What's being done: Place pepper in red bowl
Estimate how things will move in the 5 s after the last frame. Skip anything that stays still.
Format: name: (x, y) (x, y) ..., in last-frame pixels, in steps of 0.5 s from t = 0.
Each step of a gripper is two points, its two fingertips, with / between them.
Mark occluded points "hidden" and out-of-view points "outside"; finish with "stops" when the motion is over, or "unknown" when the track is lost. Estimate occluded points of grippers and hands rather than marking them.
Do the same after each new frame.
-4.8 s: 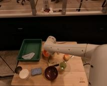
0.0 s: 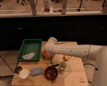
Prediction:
green chili pepper: (51, 60) (52, 61) (51, 61) (51, 60) (51, 58) (50, 56) (49, 55) (48, 54) (48, 53) stops
robot gripper: (51, 58)/(53, 58) (51, 59)/(53, 59) (50, 59)/(53, 59) (50, 57)/(52, 58) (49, 55)/(52, 56) (49, 54)/(51, 54) (48, 53)/(51, 53) (47, 51)/(50, 52) (48, 51)/(50, 51) (48, 50)/(50, 51) (47, 50)/(52, 52)

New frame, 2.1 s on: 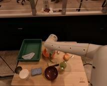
green chili pepper: (50, 58) (50, 56) (49, 55) (48, 53) stops
robot gripper: (49, 55)/(52, 55) (49, 54)/(51, 54) (48, 52)/(50, 53) (47, 51)/(50, 52) (48, 51)/(50, 51) (47, 50)/(51, 51) (47, 50)/(52, 52) (46, 49)/(53, 52) stops

